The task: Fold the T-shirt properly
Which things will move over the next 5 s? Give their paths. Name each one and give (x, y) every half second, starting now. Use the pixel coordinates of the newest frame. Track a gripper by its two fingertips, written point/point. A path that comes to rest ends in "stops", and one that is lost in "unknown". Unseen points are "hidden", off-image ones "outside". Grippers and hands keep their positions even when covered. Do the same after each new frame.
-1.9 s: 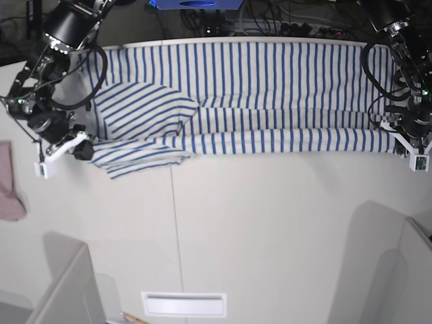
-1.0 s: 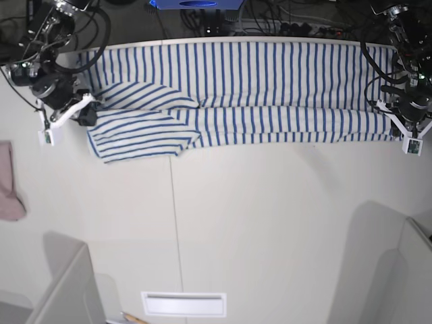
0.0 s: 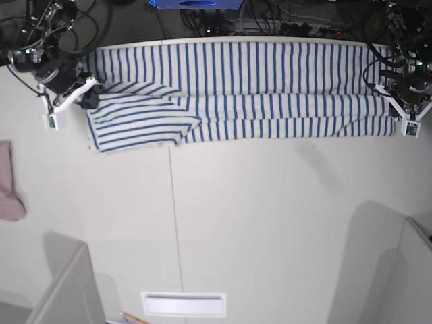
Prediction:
blue and white striped T-shirt: (236, 92) (236, 92) (236, 92) (236, 92) (236, 92) (238, 100) (234, 138) stops
robot's left gripper: (393, 112)/(391, 112) (386, 106)/(384, 106) (387, 104)/(385, 103) (404, 110)/(372, 100) (391, 107)/(391, 107) (380, 104)/(380, 104) (373, 145)/(373, 145) (399, 157)/(399, 157) (422, 129)/(393, 133) (392, 134)/(362, 138) (375, 135)/(361, 137)
robot's right gripper: (92, 110)/(92, 109) (96, 103)/(96, 103) (93, 103)/(92, 103) (86, 106)/(75, 104) (112, 117)/(112, 117) (112, 123)/(112, 123) (105, 153)/(105, 153) (97, 168)/(96, 168) (110, 126)/(110, 126) (115, 122)/(115, 122) (115, 122)/(115, 122)

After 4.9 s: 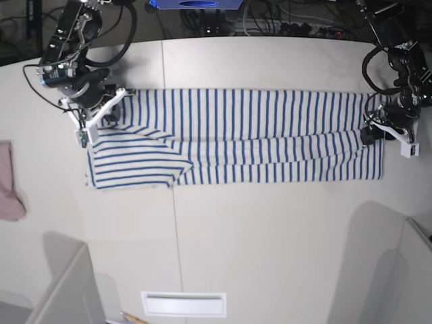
blue and white striped T-shirt: (234, 137) (243, 136) (252, 136) (236, 136) (219, 136) (215, 136) stops
robot's left gripper: (381, 135)/(360, 138) (373, 136)/(370, 137) (391, 141)/(388, 141) (340, 136)/(336, 135) (281, 146)/(278, 145) (258, 146)/(255, 145) (255, 143)/(251, 143) (258, 143)/(245, 142) (217, 140)/(188, 132) (331, 137)/(331, 137) (407, 100)/(406, 100)
robot's right gripper: (115, 122)/(115, 122) (118, 119)/(118, 119) (124, 119)/(123, 119) (124, 120)/(124, 120) (123, 119)/(123, 119) (123, 119)/(123, 119) (123, 119)/(123, 119) (123, 119)/(123, 119) (123, 119)/(123, 119) (122, 144)/(114, 145) (105, 155)/(85, 148)

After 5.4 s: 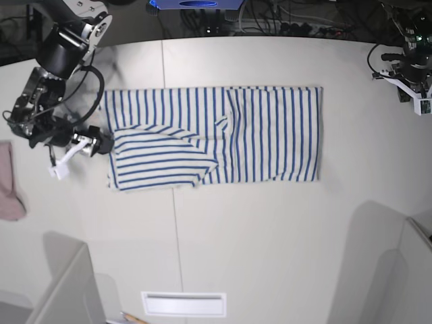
blue and white striped T-shirt: (213, 136) (213, 136) (213, 136) (207, 136) (211, 137) (217, 137) (228, 138) (243, 138) (244, 137) (245, 136) (258, 134)
robot's left gripper: (401, 97)/(400, 97) (396, 102)/(396, 102) (376, 106)/(376, 106) (343, 114)/(343, 114) (304, 132)/(304, 132) (279, 135)/(279, 135) (288, 133)/(288, 133) (293, 127)/(293, 127) (359, 127)/(359, 127) (413, 112)/(413, 112) (412, 103)/(412, 103)
robot's right gripper: (108, 151)/(90, 144) (132, 146)/(115, 141) (130, 146)/(126, 144) (120, 150)/(118, 149) (139, 169)/(137, 169) (173, 167)/(171, 167) (226, 162)/(223, 162) (271, 149)/(268, 150) (283, 144)/(256, 146) (321, 119)/(297, 135) (328, 110)/(311, 125)

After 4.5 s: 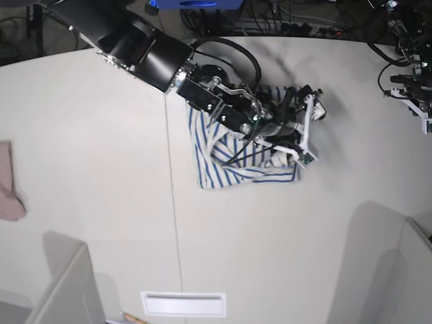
blue and white striped T-shirt: (245, 136) (258, 134) (261, 132) (261, 131) (261, 131) (261, 131) (261, 131) (262, 132) (251, 121) (225, 111) (210, 110)
robot's left gripper: (413, 112)/(413, 112) (412, 103)/(412, 103) (406, 103)/(406, 103) (413, 102)/(413, 102) (378, 98)/(377, 98) (341, 129)/(305, 124) (306, 137)/(273, 136) (291, 140)/(286, 140) (272, 143)/(268, 139) (229, 144)/(227, 139) (200, 141)/(199, 134)
robot's right gripper: (321, 119)/(297, 135) (328, 110)/(311, 125) (278, 120)/(278, 120) (321, 80)/(321, 80) (252, 136)/(252, 136) (196, 128)/(196, 128) (198, 119)/(198, 119) (198, 114)/(198, 114) (173, 124)/(173, 124) (118, 117)/(118, 117) (108, 97)/(108, 97)

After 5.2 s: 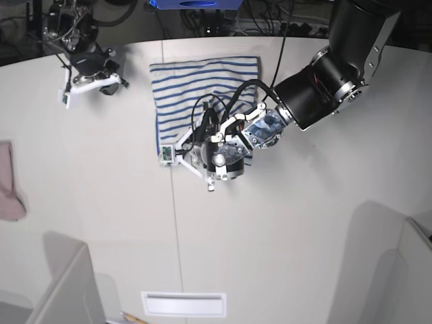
blue and white striped T-shirt: (206, 110) (209, 111) (215, 128) stops
robot's left gripper: (201, 141)/(201, 135) (214, 160)/(210, 138) (246, 198)/(234, 163) (286, 159)/(284, 146) (287, 151)/(279, 127) (274, 139)/(267, 121) (272, 142)/(271, 139) (270, 161)/(270, 160) (264, 175)/(263, 174) (272, 204)/(257, 175) (253, 197)/(236, 172)
robot's right gripper: (109, 95)/(109, 95) (110, 95)/(110, 95) (128, 98)/(128, 98) (130, 100)/(130, 100) (131, 100)/(131, 100) (130, 99)/(130, 99) (130, 99)/(130, 99) (131, 101)/(130, 101) (133, 106)/(133, 106) (133, 109)/(133, 109) (132, 112)/(132, 112)

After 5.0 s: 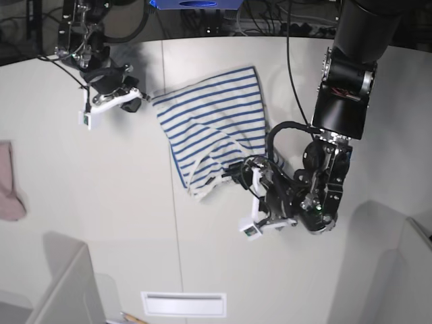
robot's left gripper: (253, 197)/(236, 172) (325, 156)/(325, 156) (308, 97)/(308, 97) (275, 126)/(275, 125) (271, 130)/(271, 130) (302, 145)/(302, 145) (313, 86)/(312, 86) (327, 40)/(327, 40) outside outside outside
robot's right gripper: (132, 112)/(132, 112) (126, 125)/(126, 125) (151, 132)/(151, 132) (158, 111)/(158, 111) (167, 102)/(167, 102) (132, 111)/(132, 111) (110, 87)/(110, 87) (114, 34)/(114, 34) outside outside outside

